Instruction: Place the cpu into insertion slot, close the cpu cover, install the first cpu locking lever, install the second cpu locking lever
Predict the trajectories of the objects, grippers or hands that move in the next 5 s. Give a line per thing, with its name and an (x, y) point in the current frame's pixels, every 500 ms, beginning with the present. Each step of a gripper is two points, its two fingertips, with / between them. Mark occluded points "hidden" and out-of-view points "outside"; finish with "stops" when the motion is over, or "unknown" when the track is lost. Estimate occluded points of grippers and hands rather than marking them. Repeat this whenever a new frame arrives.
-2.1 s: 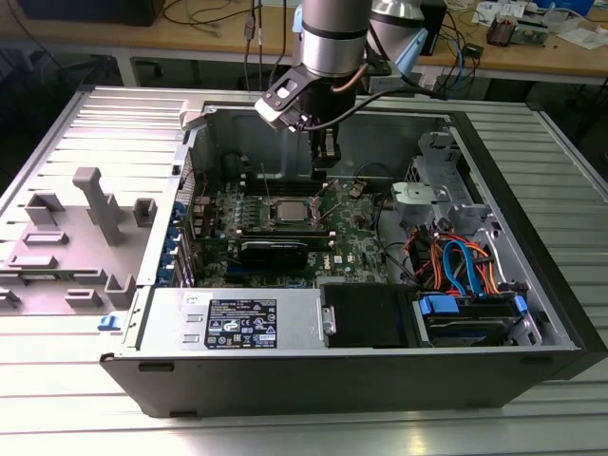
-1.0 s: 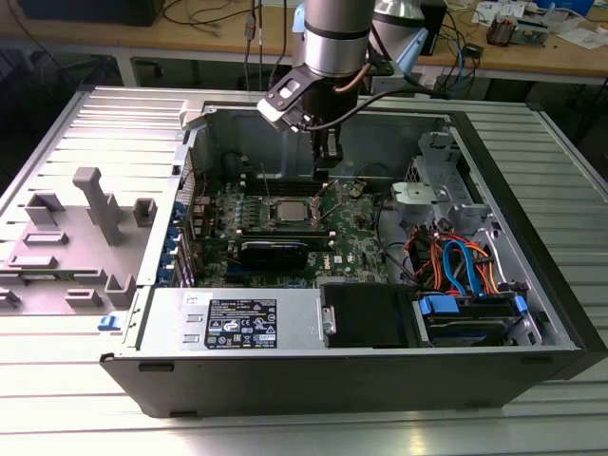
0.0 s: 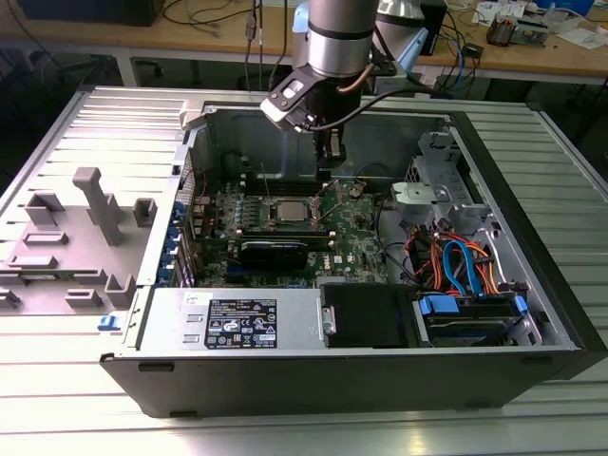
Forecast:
gripper: (323, 178)/(323, 178) (324, 178)/(324, 178) (327, 178)/(327, 178) (329, 178)/(329, 178) (330, 179)/(330, 178) (331, 179)/(331, 178) (331, 179)/(331, 178) (331, 179)/(331, 178) (333, 179)/(333, 178) (339, 179)/(339, 178) (350, 179)/(350, 179)

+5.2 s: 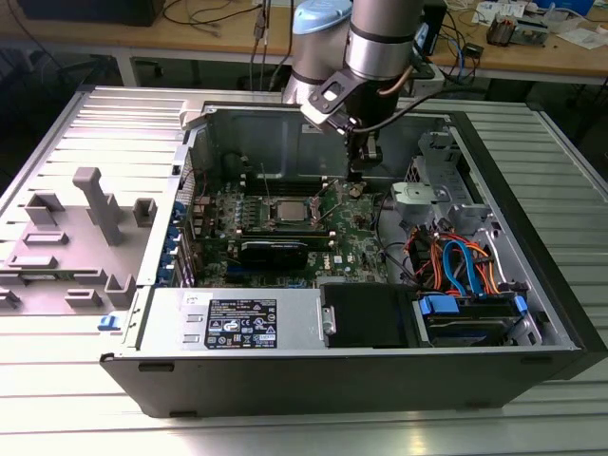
gripper: (353, 179)/(353, 179) (355, 182)/(355, 182) (354, 188)/(354, 188) (353, 192)/(353, 192) (350, 192)/(350, 192) (350, 192)/(350, 192) (349, 192)/(349, 192) (347, 192)/(347, 192) (344, 192)/(344, 192) stops

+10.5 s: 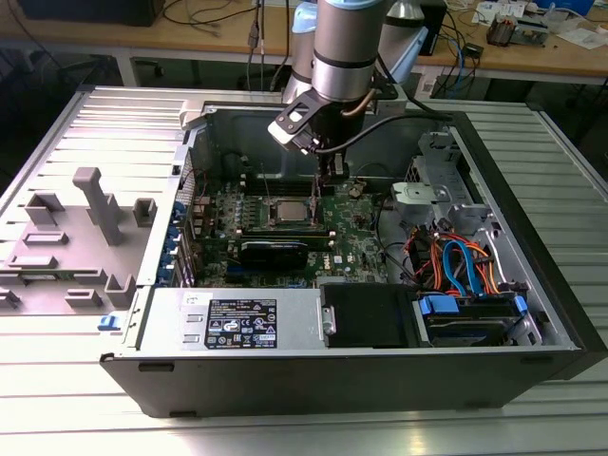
metal CPU socket cover: (314, 197) (310, 197) (305, 200) (299, 205) (294, 210) stops
gripper: (326, 193)/(326, 193) (325, 193)/(325, 193) (324, 193)/(324, 193) (324, 193)/(324, 193) (317, 194)/(317, 194) (304, 197)/(304, 196) (294, 198)/(294, 198) (288, 200)/(288, 200) stops

